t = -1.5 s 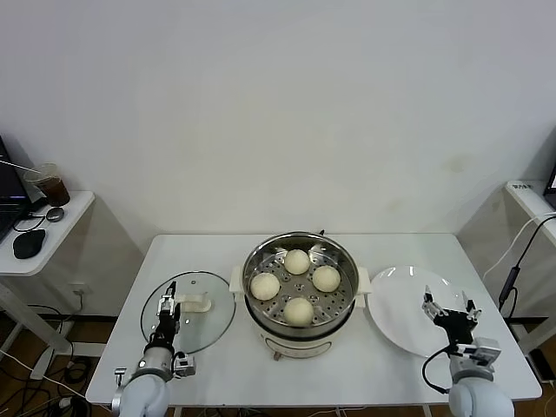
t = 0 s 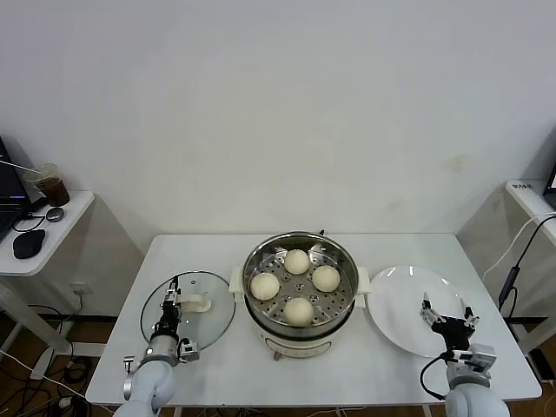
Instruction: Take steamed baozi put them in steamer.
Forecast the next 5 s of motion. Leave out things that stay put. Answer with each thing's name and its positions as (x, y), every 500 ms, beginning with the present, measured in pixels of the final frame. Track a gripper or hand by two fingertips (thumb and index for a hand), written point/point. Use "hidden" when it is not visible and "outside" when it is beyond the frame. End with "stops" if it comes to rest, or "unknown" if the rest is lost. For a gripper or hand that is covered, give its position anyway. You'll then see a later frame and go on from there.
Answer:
glass lid with white handle: (188, 313) (177, 309) (163, 293) (169, 277) (224, 273) (280, 273) (299, 272) (299, 276) stops
human hand: outside outside outside outside outside outside outside outside (17, 245)/(28, 240) (20, 202)/(36, 190) (21, 175)/(41, 161)
robot's left gripper: (178, 276)/(181, 290) (173, 282)/(174, 285) (146, 263)/(147, 265) (142, 244)/(144, 247) (201, 238)/(203, 241) (271, 239)/(272, 242) (290, 237)/(291, 240) (291, 243)/(291, 246) (290, 245)/(291, 248) (293, 244)/(294, 256) (294, 246)/(297, 271)
robot's right gripper: (465, 299)/(430, 292) (464, 297)/(429, 290) (466, 299)/(430, 292) (469, 304)/(433, 297) (473, 307)/(437, 300) (474, 310)/(437, 303) (471, 311)/(435, 303) stops

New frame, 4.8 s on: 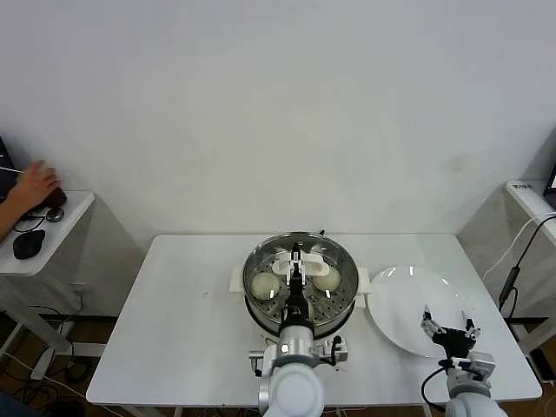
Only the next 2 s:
robot's left gripper: (296, 245)/(298, 266) (279, 244)/(285, 269) (196, 236)/(225, 258) (149, 282)/(190, 292) (137, 303)/(177, 308)
robot's right gripper: (467, 311)/(431, 304) (467, 310)/(431, 303) (454, 305)/(418, 300) (454, 309)/(418, 305) (460, 317)/(422, 314)

